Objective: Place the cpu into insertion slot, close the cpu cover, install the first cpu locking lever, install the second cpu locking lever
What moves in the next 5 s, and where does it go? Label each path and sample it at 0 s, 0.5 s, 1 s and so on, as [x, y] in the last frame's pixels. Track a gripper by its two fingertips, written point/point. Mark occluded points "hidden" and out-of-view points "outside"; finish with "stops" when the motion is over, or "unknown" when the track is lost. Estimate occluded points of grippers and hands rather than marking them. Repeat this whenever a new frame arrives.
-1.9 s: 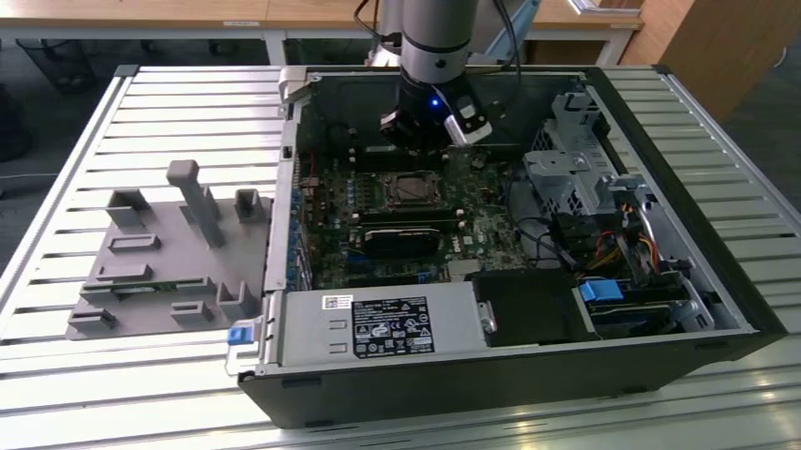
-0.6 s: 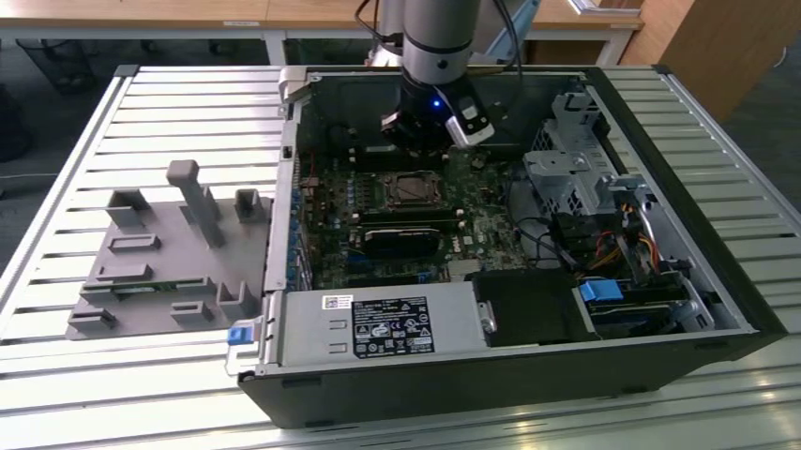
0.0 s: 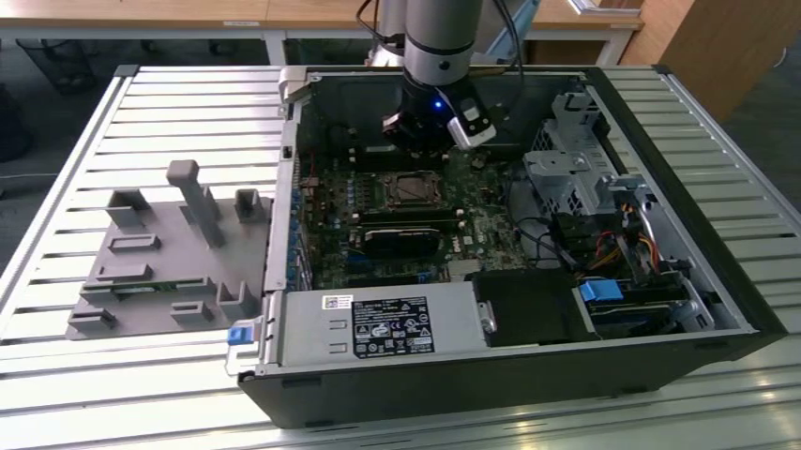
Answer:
gripper: [421, 173]/[421, 173] [422, 175]/[421, 175] [423, 177]/[422, 177] [424, 179]/[423, 179] [424, 181]/[424, 181] [425, 185]/[425, 185] [426, 187]/[425, 187] [426, 184]/[426, 184] [427, 181]/[426, 181] [428, 186]/[427, 186] [428, 190]/[428, 190]

